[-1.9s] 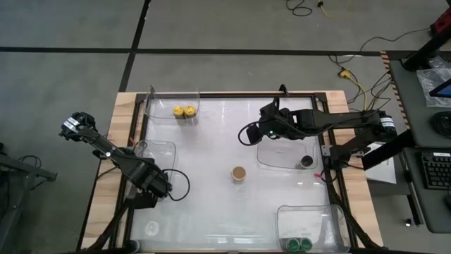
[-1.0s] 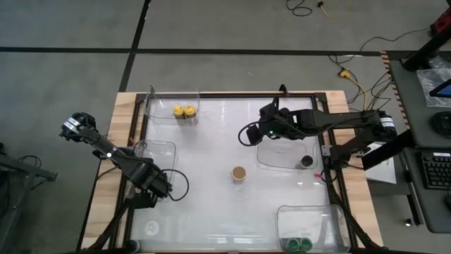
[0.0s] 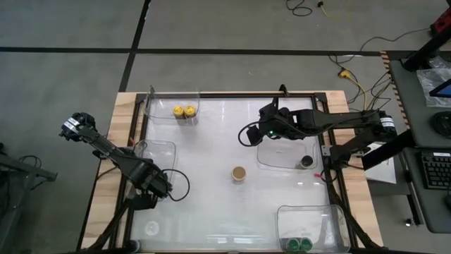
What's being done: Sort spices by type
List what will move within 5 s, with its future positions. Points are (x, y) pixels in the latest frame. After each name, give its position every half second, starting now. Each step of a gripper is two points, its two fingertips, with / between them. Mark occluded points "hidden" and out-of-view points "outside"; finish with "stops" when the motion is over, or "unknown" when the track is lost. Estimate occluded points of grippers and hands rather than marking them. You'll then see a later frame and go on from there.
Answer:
robot's left gripper: (145, 183)/(143, 197) (145, 183)/(144, 197) (146, 182)/(145, 197) (146, 181)/(145, 197) (148, 180)/(148, 197) (140, 198)/(145, 214) (134, 229)/(141, 246) (126, 241)/outside stops
robot's right gripper: (249, 128)/(262, 119) (250, 128)/(263, 119) (249, 129)/(262, 120) (249, 129)/(262, 120) (250, 130)/(262, 120) (250, 131)/(262, 120) (249, 146)/(256, 130) (250, 163)/(255, 145) stops

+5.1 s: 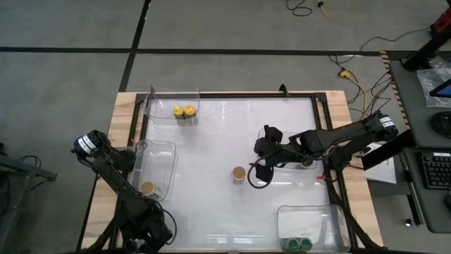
black-lidded spice jar: (133, 246) hidden hidden hidden hidden (163, 214) hidden hidden hidden hidden hidden
robot's left gripper: (124, 243)/outside (127, 244)/(135, 253) (122, 245)/outside (123, 246)/outside (124, 249)/outside (164, 211)/(167, 221) (194, 171)/(193, 180) (199, 151)/(197, 159) (197, 141)/(196, 149) (188, 145)/(187, 153) (184, 149)/(183, 157)
robot's right gripper: (250, 163)/(255, 146) (250, 163)/(255, 146) (250, 164)/(255, 146) (251, 164)/(255, 146) (251, 164)/(255, 146) (255, 161)/(259, 142) (261, 152)/(269, 136) (259, 152)/(267, 137) stops

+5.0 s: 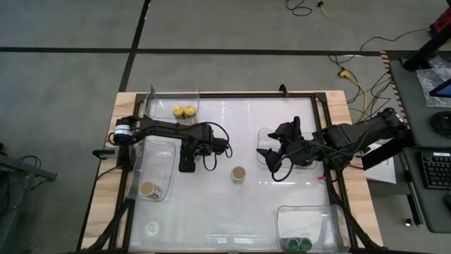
robot's left gripper: (184, 149)/(183, 157) (184, 149)/(183, 158) (184, 149)/(183, 158) (187, 146)/(186, 158) (186, 142)/(185, 156) (179, 138)/(180, 151) (175, 140)/(178, 152) (175, 141)/(178, 153) (178, 140)/(182, 152) stops
robot's right gripper: (257, 149)/(267, 136) (257, 149)/(267, 136) (257, 150)/(267, 137) (258, 152)/(267, 137) (249, 151)/(256, 133) (217, 154)/(225, 138) (191, 158)/(199, 142) stops

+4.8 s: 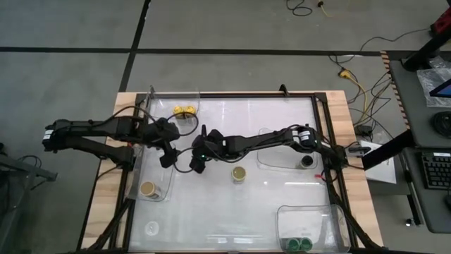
black-lidded spice jar: hidden hidden hidden hidden hidden hidden (286, 149) (293, 152) (294, 155) stops
robot's left gripper: (178, 140)/(181, 152) (180, 139)/(184, 151) (181, 139)/(184, 150) (181, 139)/(184, 150) (181, 138)/(184, 150) (185, 137)/(188, 149) (192, 139)/(196, 151) (214, 136)/(217, 148) (216, 129)/(220, 142) stops
robot's right gripper: (192, 156)/(201, 143) (194, 157)/(199, 149) (193, 157)/(198, 148) (192, 156)/(197, 147) (199, 152)/(202, 144) (229, 147)/(233, 138) (272, 151)/(276, 143) (288, 154)/(291, 146) (289, 158)/(292, 150) stops

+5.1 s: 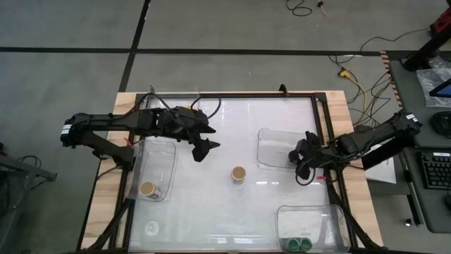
robot's right gripper: (290, 160)/(292, 153) (291, 162)/(293, 155) (290, 163)/(293, 154) (291, 164)/(294, 153) (286, 161)/(290, 151) (284, 159)/(288, 150) (288, 161)/(292, 152) (290, 164)/(294, 154) (294, 163)/(298, 154) (293, 167)/(297, 155) (294, 169)/(298, 156)

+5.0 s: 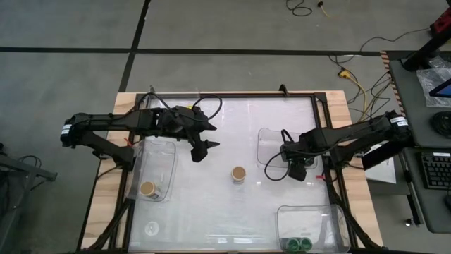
robot's left gripper: (217, 130)/(219, 143) (216, 134)/(218, 147) (207, 139)/(211, 151) (205, 146)/(208, 158) (230, 163)/(232, 177) (238, 165)/(242, 181) (240, 165)/(245, 181) (239, 162)/(243, 179) (240, 160)/(244, 176) (241, 161)/(245, 177) (238, 163)/(241, 175)
robot's right gripper: (294, 169)/(298, 156) (284, 165)/(288, 150) (253, 173)/(253, 156) (242, 180)/(239, 163) (252, 174)/(253, 156) (261, 179)/(263, 161) (264, 183)/(265, 164) stops

